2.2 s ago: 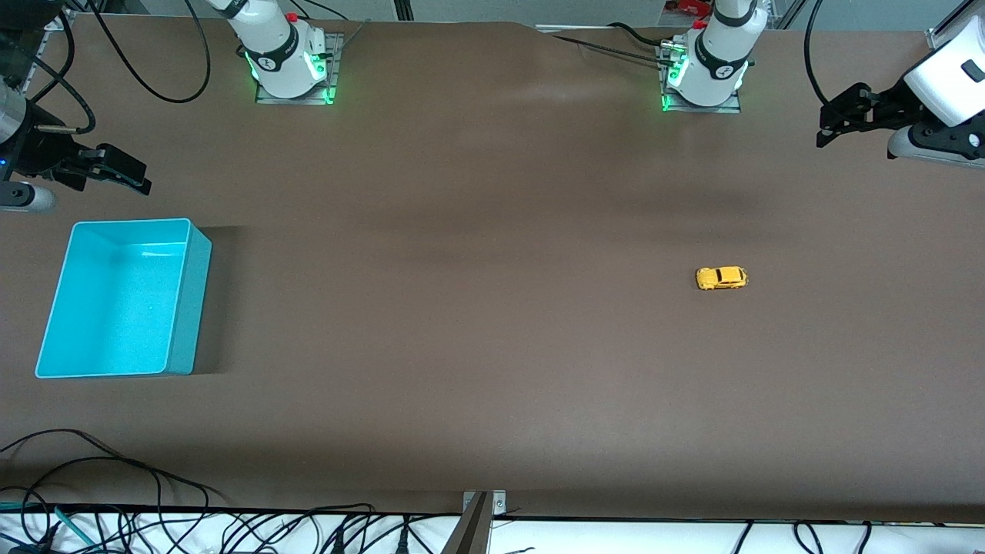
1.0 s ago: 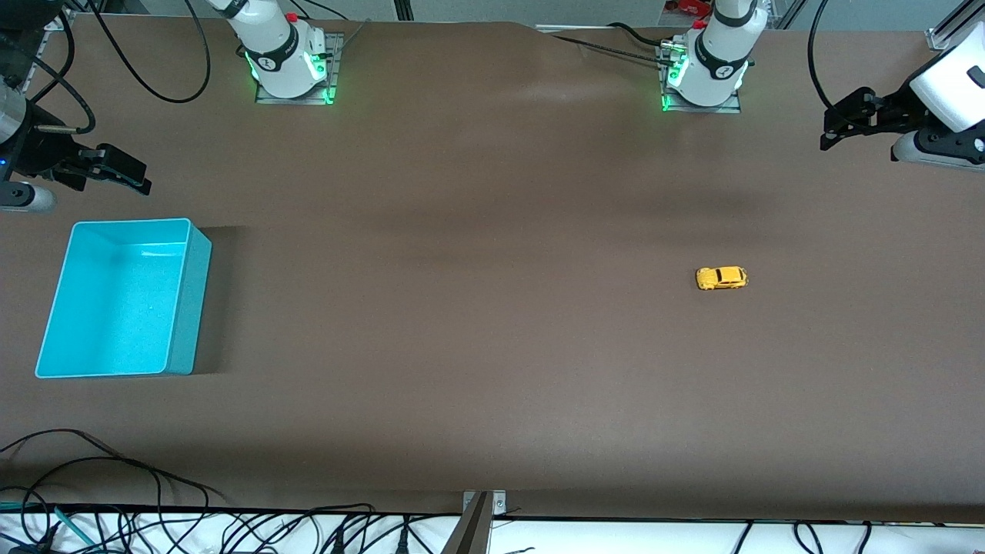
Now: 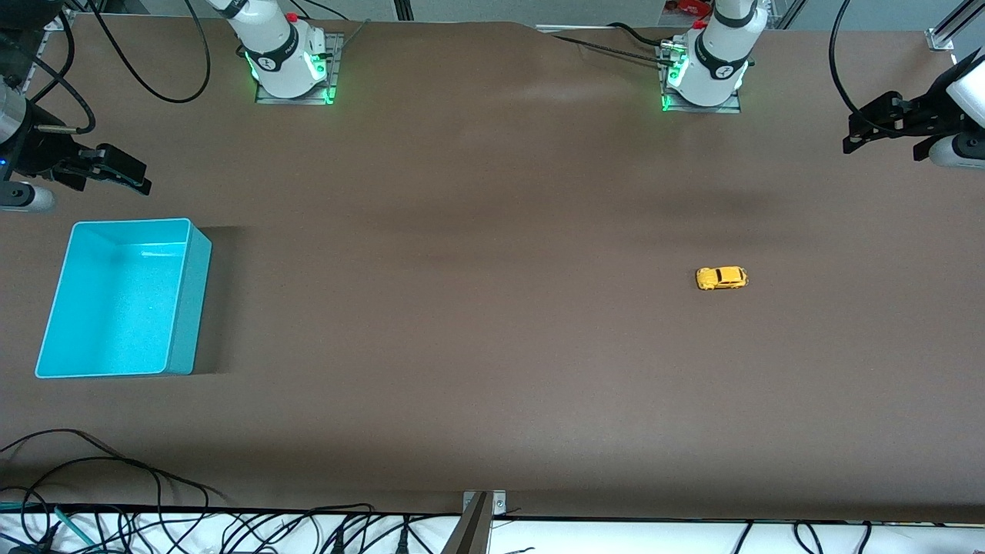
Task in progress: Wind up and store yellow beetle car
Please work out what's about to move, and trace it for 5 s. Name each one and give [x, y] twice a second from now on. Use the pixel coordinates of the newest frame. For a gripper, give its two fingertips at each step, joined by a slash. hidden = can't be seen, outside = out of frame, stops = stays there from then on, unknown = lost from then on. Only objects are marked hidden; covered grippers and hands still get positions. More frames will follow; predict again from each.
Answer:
robot's left gripper: [848, 146]/[912, 153] [848, 146]/[912, 153] [848, 146]/[912, 153] [848, 146]/[912, 153] [847, 146]/[911, 153] [837, 169]/[899, 176] [796, 191]/[850, 198] [770, 220]/[821, 226] [743, 235]/[789, 242] [718, 237]/[757, 255] [732, 234]/[755, 268]

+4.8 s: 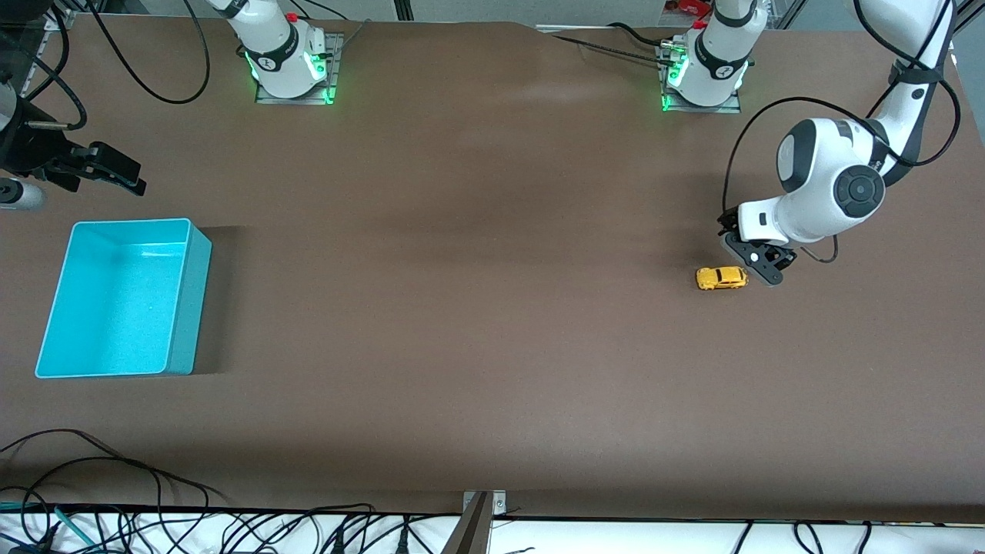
yellow beetle toy car: [722, 279] [722, 279] [722, 279] [719, 277] [720, 275] [732, 276] [753, 277] [768, 277] [759, 278] [733, 280] [631, 278]
robot's left gripper: [723, 232]/[754, 261] [733, 243]/[748, 280] [729, 254]/[735, 291] [723, 265]/[725, 284] [723, 267]/[724, 284] [737, 267]/[738, 285] [760, 267]/[762, 285] [773, 266]/[776, 284] [775, 271]/[778, 291] [775, 262]/[782, 300] [775, 263]/[782, 301]

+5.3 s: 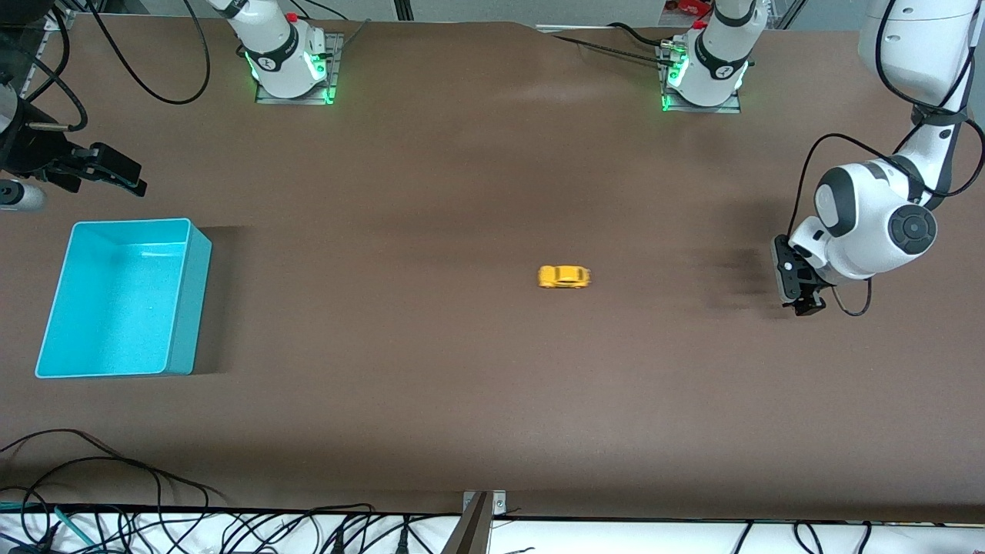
yellow beetle toy car: [563, 277] [491, 275] [474, 275] [473, 275] [473, 275] [473, 275] [473, 275] [473, 275] [473, 275] [473, 274] [459, 274]
robot's left gripper: [779, 265]/[787, 304] [786, 260]/[795, 300] [801, 260]/[813, 301] [825, 239]/[842, 283] [853, 181]/[884, 230] [856, 124]/[912, 161] [817, 125]/[882, 135] [823, 126]/[887, 135] [830, 125]/[896, 134] stops
robot's right gripper: [80, 187]/[140, 190] [80, 187]/[140, 190] [80, 187]/[140, 191] [139, 197]/[190, 212] [263, 231]/[295, 267] [388, 236]/[401, 279] [438, 252]/[438, 292] [460, 250]/[459, 289] [465, 254]/[465, 288] [471, 262]/[471, 280] [450, 264]/[452, 283]

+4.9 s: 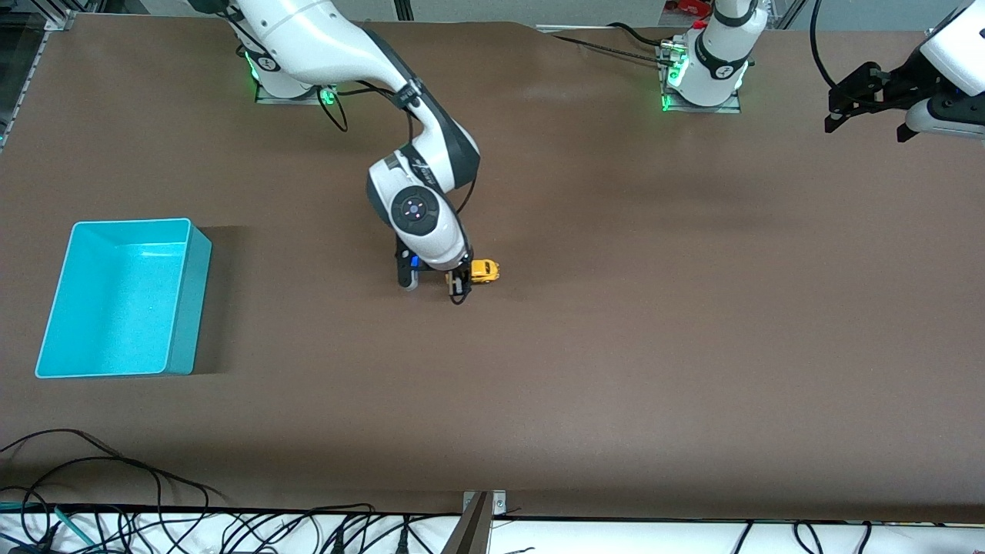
yellow beetle toy car: [474, 272] [392, 283] [248, 271] [186, 261] [167, 259] [147, 256] [152, 262] stops
robot's right gripper: [464, 263]/[465, 282] [392, 273]/[397, 294] [237, 273]/[247, 295] [111, 245]/[128, 263] [86, 253]/[104, 262] [129, 254]/[146, 259] [136, 259]/[154, 264] [83, 262]/[125, 270] [57, 243]/[105, 247] [61, 194]/[119, 194] [48, 178]/[110, 178]

